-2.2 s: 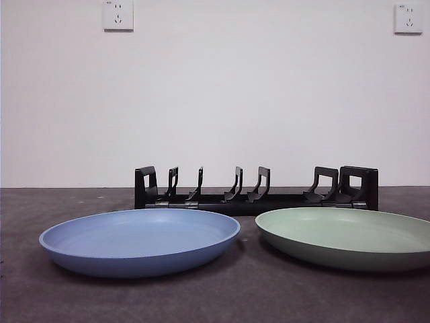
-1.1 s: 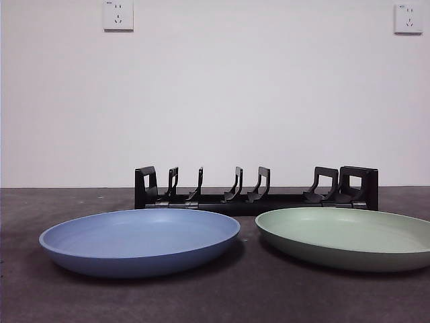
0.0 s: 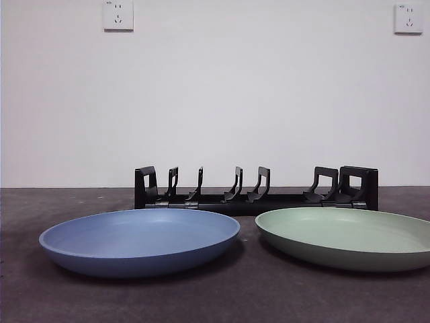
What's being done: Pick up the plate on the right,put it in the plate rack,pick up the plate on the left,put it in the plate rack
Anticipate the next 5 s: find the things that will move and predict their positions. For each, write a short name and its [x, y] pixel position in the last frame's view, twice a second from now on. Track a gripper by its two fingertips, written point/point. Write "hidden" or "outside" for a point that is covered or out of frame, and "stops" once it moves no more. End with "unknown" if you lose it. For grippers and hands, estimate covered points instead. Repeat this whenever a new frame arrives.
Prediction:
green plate: [351, 238] [351, 238] [351, 238] [351, 238] [351, 238] [347, 238] [339, 237] [337, 192] [320, 74] [310, 37] [307, 29]
left gripper: outside outside outside outside outside outside outside outside outside [205, 6]/[225, 0] [219, 20]/[233, 0]
right gripper: outside [425, 29]/[429, 44] [408, 130]/[429, 141] [395, 185]/[429, 194] [384, 221]/[429, 229] [407, 228]/[424, 229] [410, 228]/[417, 228] [406, 175]/[413, 175] [395, 65]/[401, 67] [385, 31]/[390, 35] [383, 28]/[388, 32]

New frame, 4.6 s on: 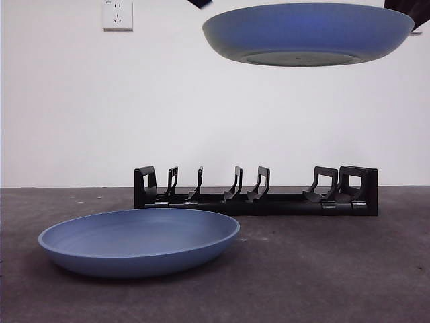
green plate: [308, 34] [306, 29] [297, 16] [289, 16] [271, 24] [246, 18] [217, 10] [209, 72] [202, 118] [193, 145] [193, 152]
left gripper: [205, 6]/[225, 0] [221, 23]/[235, 0] [228, 13]/[233, 2] [234, 10]/[236, 3] [231, 14]/[232, 6] outside outside [219, 46]/[218, 42] [214, 90]/[213, 86] [208, 121]/[208, 117] [204, 136]/[205, 132]
right gripper: [383, 28]/[388, 32] [383, 28]/[388, 32] [372, 12]/[382, 36] [354, 2]/[371, 38] [337, 0]/[358, 41] outside outside outside outside outside outside

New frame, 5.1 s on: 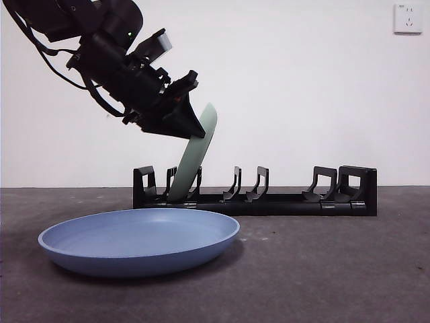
blue plate: [140, 242] [140, 242] [140, 242] [140, 242] [140, 242] [140, 242] [138, 243] [166, 159] [214, 46] [230, 13] [233, 19]
left gripper: [204, 137]/[205, 133] [188, 92]/[202, 85] outside outside outside outside outside outside [133, 32]/[158, 0] [144, 27]/[154, 10] [166, 13]/[169, 5]
right gripper: outside outside outside [237, 94]/[277, 117] [208, 188]/[252, 199] [207, 218]/[249, 226] [217, 227]/[235, 229] [249, 143]/[255, 143] [303, 41]/[309, 44] [323, 13]/[329, 18] [316, 0]/[331, 24]

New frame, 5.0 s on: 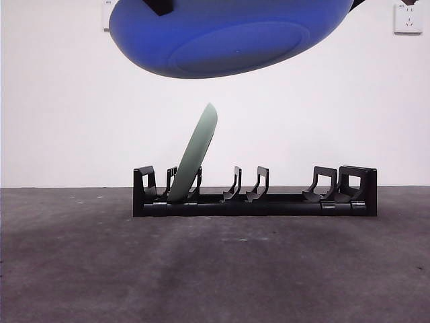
blue plate: [232, 19] [260, 20] [281, 25] [265, 93] [259, 125] [258, 146] [256, 153] [260, 153] stops
left gripper: [166, 13]/[169, 5] outside outside [282, 91]/[282, 87] [279, 107]/[279, 103] [275, 130]/[275, 126] [270, 143]/[272, 139] [262, 143]/[276, 142] [277, 124]/[300, 119] outside outside

